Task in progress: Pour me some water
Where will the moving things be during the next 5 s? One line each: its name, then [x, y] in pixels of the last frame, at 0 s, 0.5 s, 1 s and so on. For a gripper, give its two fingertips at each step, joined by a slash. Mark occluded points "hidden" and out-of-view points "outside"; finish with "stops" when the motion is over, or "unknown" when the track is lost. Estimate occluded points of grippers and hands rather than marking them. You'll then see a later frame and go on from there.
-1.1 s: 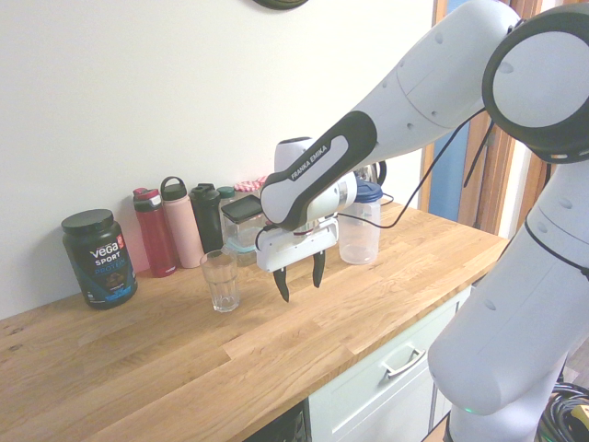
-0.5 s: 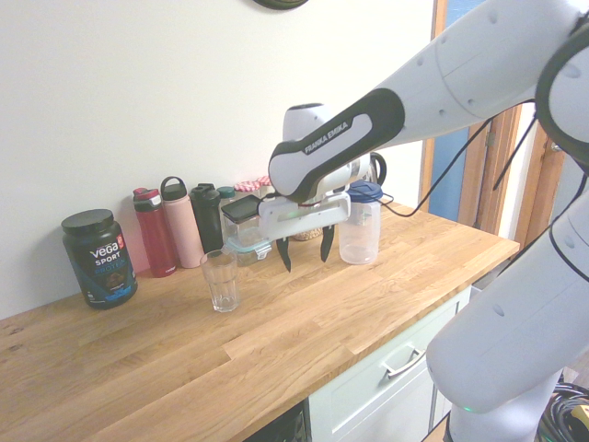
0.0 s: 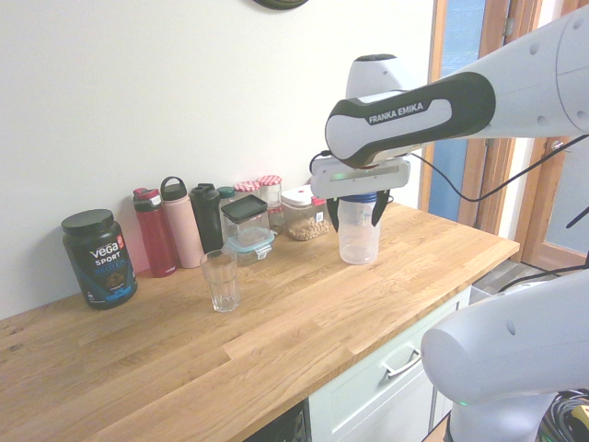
clear pitcher with blue lid: [360, 222] [360, 222] [360, 222] [360, 222] [357, 221] [355, 221] [348, 206] [306, 207] [283, 218] [275, 230] [270, 233]
robot gripper with black fingers: [337, 231]/[374, 226] [367, 229]/[401, 223] [358, 225]/[387, 218] [356, 221]/[379, 216] [361, 221]/[376, 217] [366, 223]/[376, 218] [363, 203]/[372, 199] [325, 200]/[333, 195] [301, 207]/[307, 203] [290, 215]/[294, 211] [282, 216]/[286, 213]

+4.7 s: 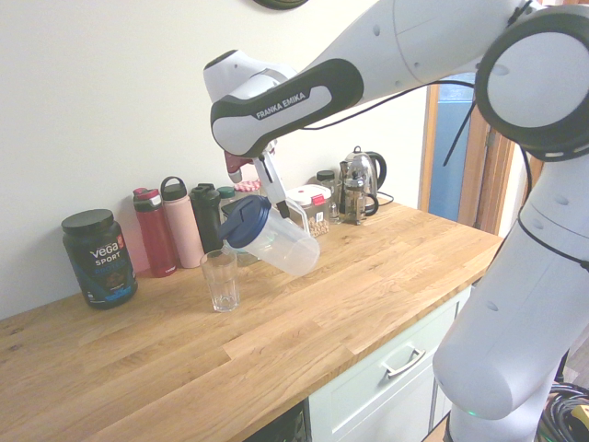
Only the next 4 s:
clear pitcher with blue lid: [271, 235] [269, 232] [266, 229] [314, 202] [345, 208] [347, 212] [345, 216] [342, 219] [340, 224]
robot gripper with black fingers: [284, 218]/[288, 215] [279, 215]/[283, 212] [274, 211]/[279, 208] [330, 186]/[334, 183] [358, 196]/[364, 193] [358, 205]/[365, 201] [354, 213]/[361, 208] [351, 220]/[357, 216] [350, 227]/[356, 222]

